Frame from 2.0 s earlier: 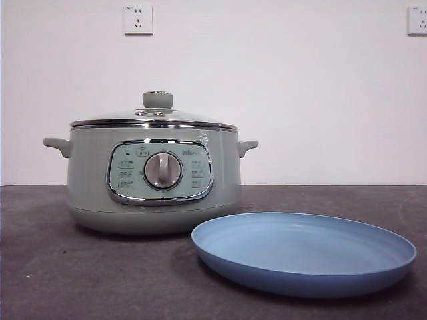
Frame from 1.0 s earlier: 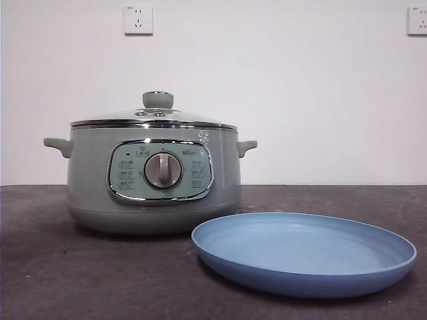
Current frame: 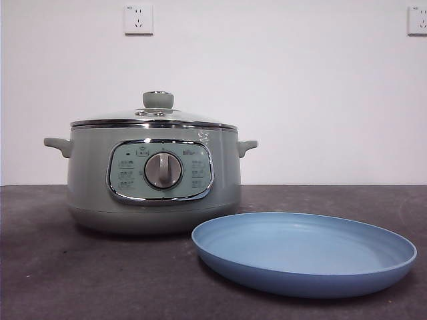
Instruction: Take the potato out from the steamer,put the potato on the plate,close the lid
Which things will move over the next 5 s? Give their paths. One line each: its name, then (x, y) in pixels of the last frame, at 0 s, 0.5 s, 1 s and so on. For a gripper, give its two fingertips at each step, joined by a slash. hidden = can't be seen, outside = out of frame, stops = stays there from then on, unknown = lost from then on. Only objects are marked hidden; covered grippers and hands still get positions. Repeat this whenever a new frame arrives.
glass lid with knob: (154, 115) (154, 115) (154, 115) (154, 115) (154, 115) (153, 113) (113, 36) hidden hidden hidden hidden
left gripper: outside outside (99, 32)/(135, 3) (137, 93)/(176, 79) (147, 107)/(181, 101) (149, 105)/(172, 102) (108, 16)/(133, 13) outside outside outside outside
right gripper: outside outside outside outside outside outside outside (199, 11)/(254, 60) (145, 52)/(202, 83) (131, 131)/(184, 138) (132, 156)/(185, 159)

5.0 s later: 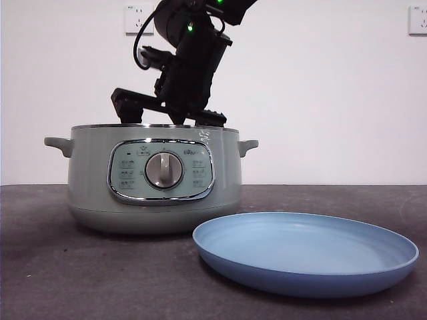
glass lid with knob: hidden hidden hidden hidden hidden hidden hidden (57, 0) (102, 34) (145, 85) (156, 111)
orange-brown potato: hidden hidden (180, 55) (242, 1) (318, 91) (314, 198) (315, 236) stops
left gripper: outside outside outside outside outside outside outside outside (97, 14)/(126, 9) (136, 70)/(163, 66) (151, 105)/(173, 101)
right gripper: (132, 156)/(185, 159) (139, 167)/(180, 167) (154, 56)/(197, 65) outside (278, 95)/(335, 93) (271, 197)/(328, 194) (266, 218)/(326, 217) (250, 174)/(316, 183) (285, 88)/(353, 114) (384, 0)/(400, 39) outside

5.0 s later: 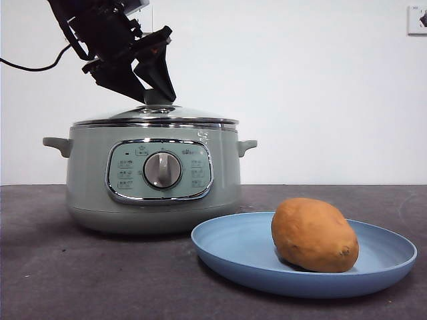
left gripper: (151, 105)/(173, 101) (150, 105)/(173, 103) (149, 106)/(172, 104) (139, 92)/(174, 85) (80, 34)/(120, 30) outside outside outside outside outside outside

